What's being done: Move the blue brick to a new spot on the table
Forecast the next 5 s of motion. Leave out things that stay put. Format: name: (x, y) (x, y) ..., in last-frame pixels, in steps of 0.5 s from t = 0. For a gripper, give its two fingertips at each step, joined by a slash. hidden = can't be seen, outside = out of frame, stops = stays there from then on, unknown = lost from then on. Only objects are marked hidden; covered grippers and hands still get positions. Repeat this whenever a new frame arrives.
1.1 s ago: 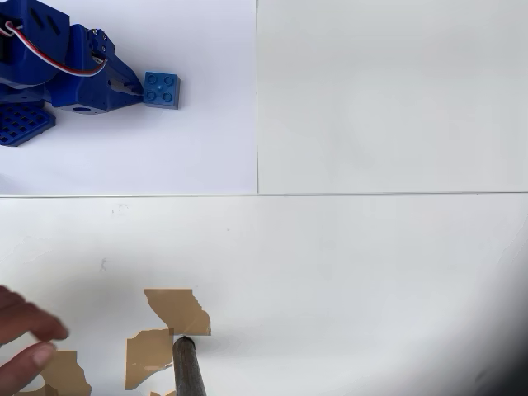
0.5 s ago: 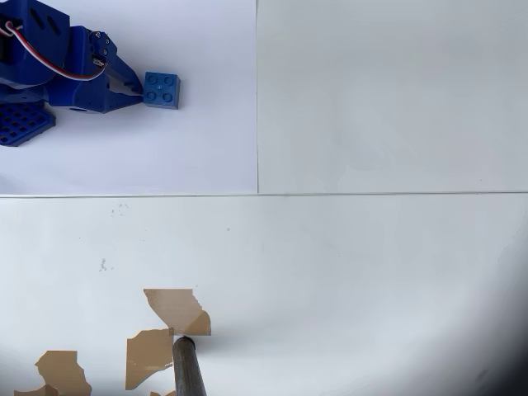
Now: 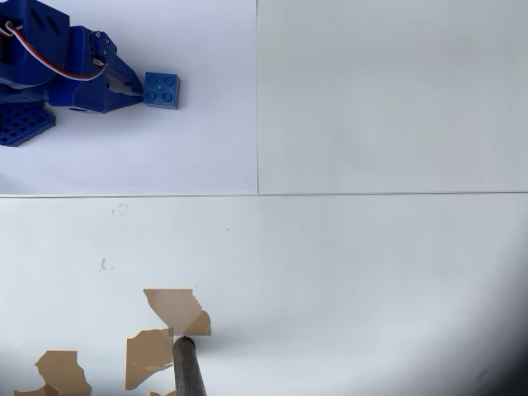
blue brick: (162, 90) (162, 90) (162, 90) (162, 90) (162, 90) (161, 89) (158, 83) hidden hidden hidden (329, 97)
gripper: (142, 98)/(142, 97) (142, 98)/(142, 97) (142, 98)/(142, 97) (131, 102)/(131, 100) (142, 98)/(145, 55) (162, 112)/(164, 79) (160, 95)/(162, 74) (249, 70)/(253, 47) (334, 72)/(337, 48) (332, 107)/(335, 85) (314, 94)/(326, 36)

